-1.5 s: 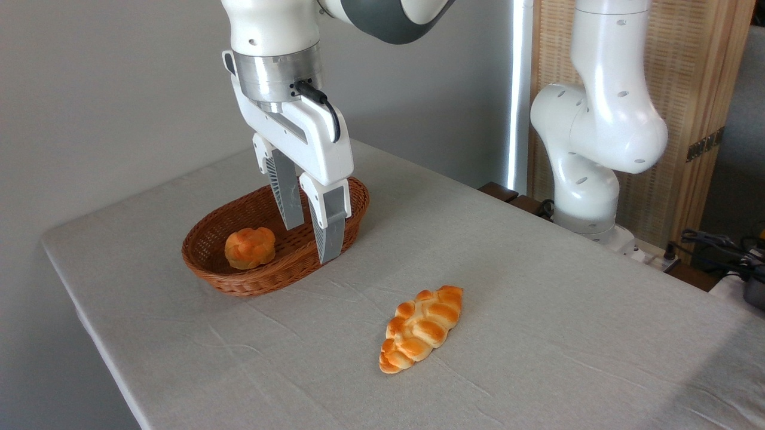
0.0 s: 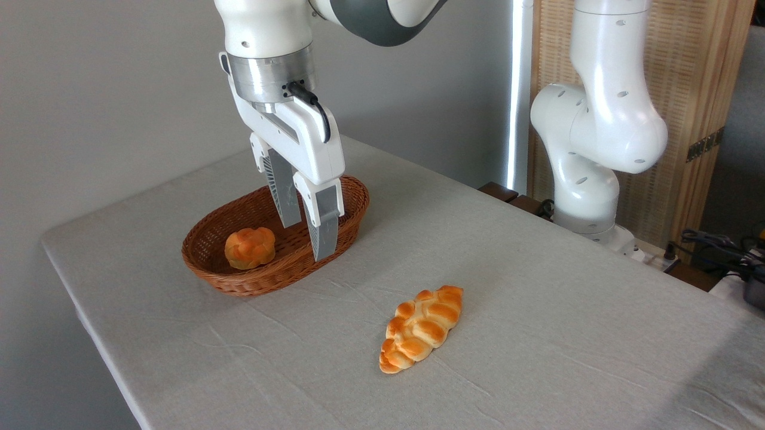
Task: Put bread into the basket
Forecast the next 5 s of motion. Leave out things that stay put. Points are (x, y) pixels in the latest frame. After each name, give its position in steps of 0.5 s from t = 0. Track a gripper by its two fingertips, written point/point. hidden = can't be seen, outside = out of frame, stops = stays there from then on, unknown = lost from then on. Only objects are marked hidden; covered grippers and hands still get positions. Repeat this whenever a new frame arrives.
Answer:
braided bread loaf: (422, 328) (422, 328) (422, 328) (422, 328) (422, 328) (422, 328) (422, 328) (422, 328) (420, 328) (395, 302) (326, 230)
robot gripper: (290, 225)/(324, 258) (290, 225)/(324, 258) (290, 225)/(324, 258) (304, 238)/(339, 271) (338, 270)/(376, 303) (372, 303)/(413, 335) (390, 327)/(429, 354) (394, 331)/(431, 357) (396, 333)/(425, 353) (372, 306)/(395, 323) (307, 235)/(319, 247)

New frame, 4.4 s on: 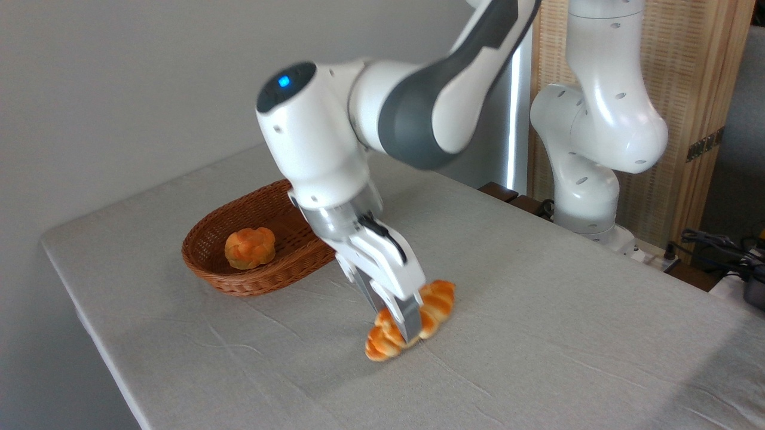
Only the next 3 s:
braided bread loaf: (410, 319) (337, 235) (280, 209) (272, 216) (266, 222) stops
robot gripper: (386, 322)/(411, 340) (318, 240)/(331, 253) (265, 213)/(273, 225) (249, 214)/(264, 231) (233, 211)/(255, 235) (224, 210)/(252, 238) (228, 231)/(268, 263)

